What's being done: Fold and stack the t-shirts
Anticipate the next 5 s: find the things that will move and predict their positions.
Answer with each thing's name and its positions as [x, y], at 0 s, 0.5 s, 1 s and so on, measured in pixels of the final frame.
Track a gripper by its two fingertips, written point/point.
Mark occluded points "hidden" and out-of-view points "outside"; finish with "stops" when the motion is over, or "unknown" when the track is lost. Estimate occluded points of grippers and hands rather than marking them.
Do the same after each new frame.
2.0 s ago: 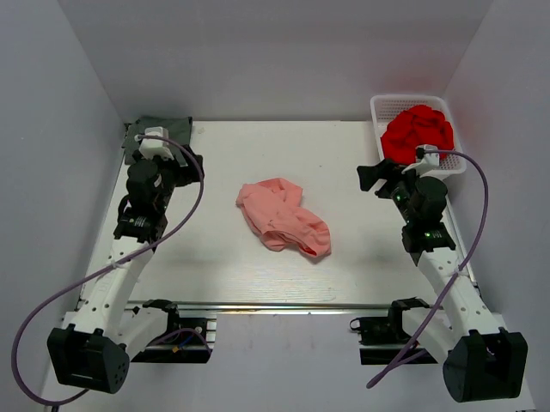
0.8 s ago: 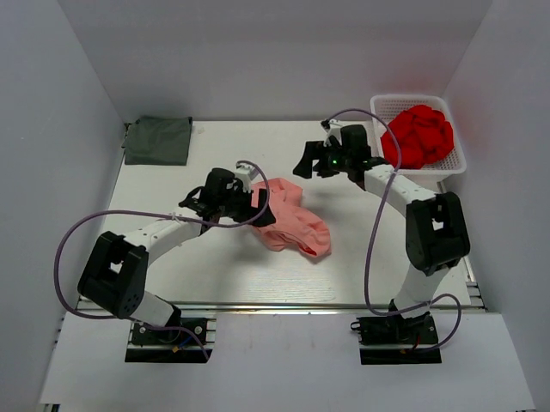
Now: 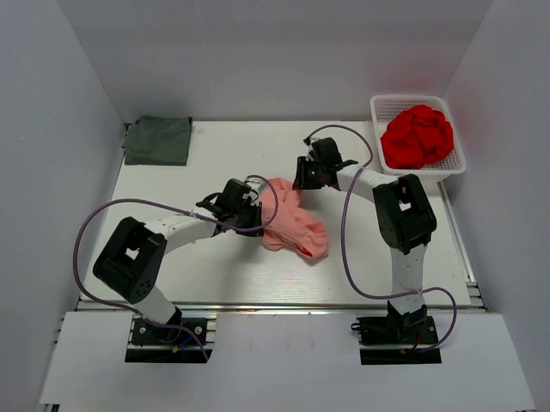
salmon pink t-shirt: [284, 217] [283, 218] [275, 192] [273, 165] [268, 196] [260, 218] [260, 219] [260, 219] [260, 218] [267, 206] [289, 177]
robot's left gripper: [261, 233]/[263, 233] [256, 221]/[256, 221] [217, 179]/[217, 179] [161, 147]/[161, 147] [158, 148]/[158, 148] [182, 190]/[206, 185] [200, 191]/[228, 188] [247, 253]/[269, 261] [242, 274]/[255, 279] [239, 251]/[239, 251] [210, 161]/[210, 161]
robot's right gripper: [293, 187]/[300, 187] [300, 182]/[300, 182] [348, 129]/[348, 129] [417, 100]/[417, 100] [428, 124]/[428, 124] [359, 194]/[369, 197] [325, 168]/[350, 170] [283, 186]/[301, 182] [289, 187]/[289, 187] [296, 171]/[296, 171] [327, 132]/[327, 132]

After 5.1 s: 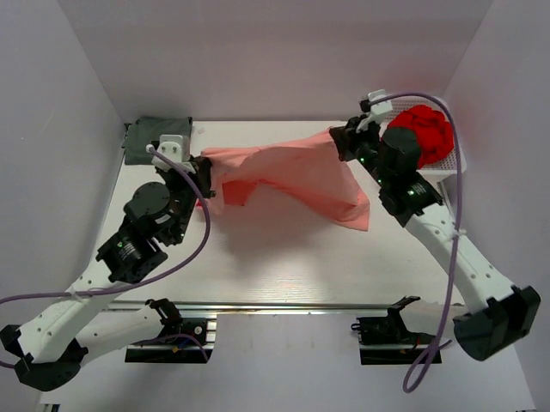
salmon pink t-shirt: [292, 173] [282, 174] [286, 199] [270, 222] [272, 225] [272, 225] [272, 216] [273, 202] [278, 197] stops
robot's left gripper: [208, 154]/[208, 154] [181, 116]/[181, 116] [180, 94]/[180, 94] [225, 133]/[232, 134] [208, 135]/[235, 138] [203, 201]/[230, 200] [204, 208]/[230, 205] [202, 186]/[226, 183] [210, 179]/[234, 178] [204, 225]/[230, 218] [202, 295]/[228, 287]
robot's right gripper: [332, 128]/[332, 128] [383, 97]/[383, 97] [387, 111]/[387, 111] [306, 158]/[323, 154] [304, 153]/[327, 150] [320, 195]/[344, 197] [326, 197]/[348, 203] [334, 176]/[355, 182] [333, 172]/[355, 174] [339, 176]/[362, 180] [344, 178]/[367, 185]

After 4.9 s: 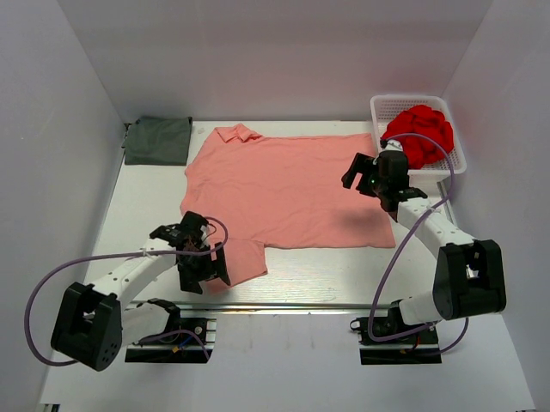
salmon pink t-shirt: [278, 197] [278, 197] [279, 197] [280, 195] [283, 191] [289, 188] [288, 180] [287, 174] [285, 173] [285, 173] [279, 190]
robot's left gripper: [203, 292]/[229, 283] [207, 291]/[226, 286] [221, 278]/[221, 278] [231, 269]/[231, 269] [236, 242]/[236, 242] [234, 203]/[234, 203] [227, 171]/[227, 171] [221, 152]/[221, 152] [204, 150]/[227, 146] [214, 168]/[235, 164] [215, 207]/[235, 200]
robot's right gripper: [344, 178]/[367, 185] [349, 184]/[372, 192] [364, 207]/[388, 219] [372, 236]/[393, 248] [377, 237]/[377, 237] [377, 226]/[377, 226] [376, 197]/[376, 197] [373, 176]/[373, 176] [358, 161]/[376, 168] [335, 170]/[358, 176] [330, 192]/[351, 200]

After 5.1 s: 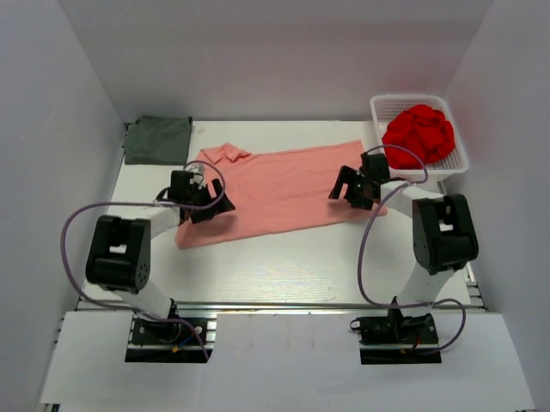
salmon pink t-shirt: [278, 192] [272, 220] [272, 221] [272, 221] [272, 221] [272, 221] [271, 219] [271, 219] [271, 220] [273, 224] [274, 228]
robot's left gripper: [212, 216]/[233, 208] [194, 228]/[217, 217] [198, 184]/[217, 178] [202, 184]/[214, 182] [206, 182]/[207, 182] [206, 176]/[206, 176] [205, 158]/[205, 158] [204, 160]/[204, 160] [201, 172]/[201, 172] [198, 199]/[198, 199] [195, 229]/[195, 229]
robot's right gripper: [330, 198]/[351, 206] [322, 223]/[345, 228] [319, 182]/[342, 187] [326, 177]/[349, 183] [329, 178]/[352, 184] [329, 171]/[352, 177] [335, 157]/[358, 163] [342, 162]/[364, 168] [353, 166]/[356, 167] [359, 171]/[359, 171] [364, 173]/[364, 173]

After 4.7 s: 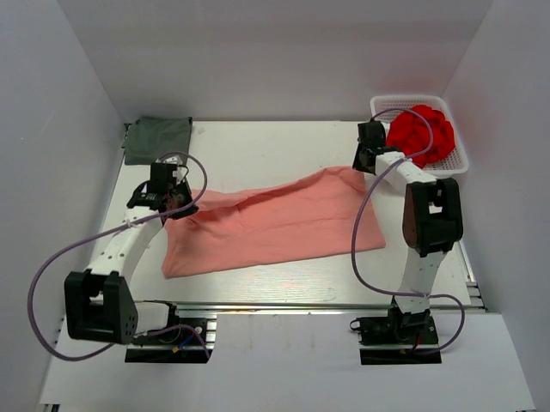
robot's left gripper: [195, 210]/[195, 210] [196, 239]/[196, 239] [198, 263]/[198, 263] [184, 277]/[207, 260] [190, 233]/[213, 218] [190, 233]/[213, 220] [188, 233]/[211, 221] [187, 233]/[211, 221] [185, 233]/[209, 221] [184, 231]/[208, 220] [187, 223]/[211, 213]
robot's right gripper: [363, 167]/[363, 167] [363, 173]/[363, 173] [367, 183]/[367, 183] [367, 192]/[388, 200] [343, 184]/[366, 190] [349, 201]/[368, 210] [355, 205]/[371, 214] [362, 207]/[362, 207] [369, 197]/[369, 197] [358, 195]/[378, 202] [328, 191]/[349, 196]

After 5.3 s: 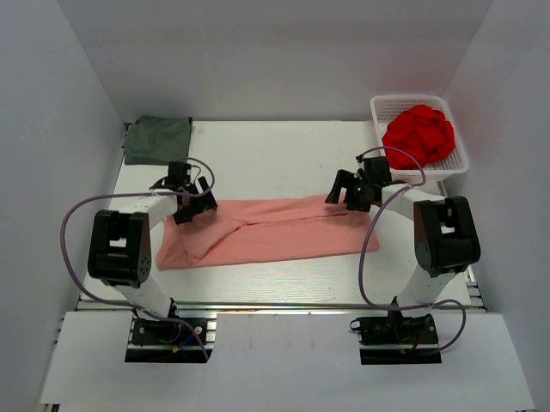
salmon pink t-shirt: [266, 231] [272, 217] [272, 212] [272, 211] [272, 211] [272, 211] [275, 201] stops
robot's left gripper: [192, 219]/[215, 208] [245, 146]/[263, 144] [291, 140]/[305, 141] [273, 100]/[293, 101] [226, 143]/[251, 141] [205, 213]/[230, 205] [217, 246]/[241, 241] [225, 270]/[248, 268] [226, 274]/[249, 272] [224, 275]/[247, 273] [224, 283]/[245, 282]
robot's right gripper: [326, 202]/[346, 207] [294, 258]/[310, 254] [271, 286]/[279, 272] [276, 274]/[289, 259] [271, 246]/[290, 235] [271, 197]/[291, 193] [271, 176]/[291, 175] [293, 204]/[315, 202] [282, 266]/[295, 261] [284, 279]/[294, 275] [298, 264]/[318, 258]

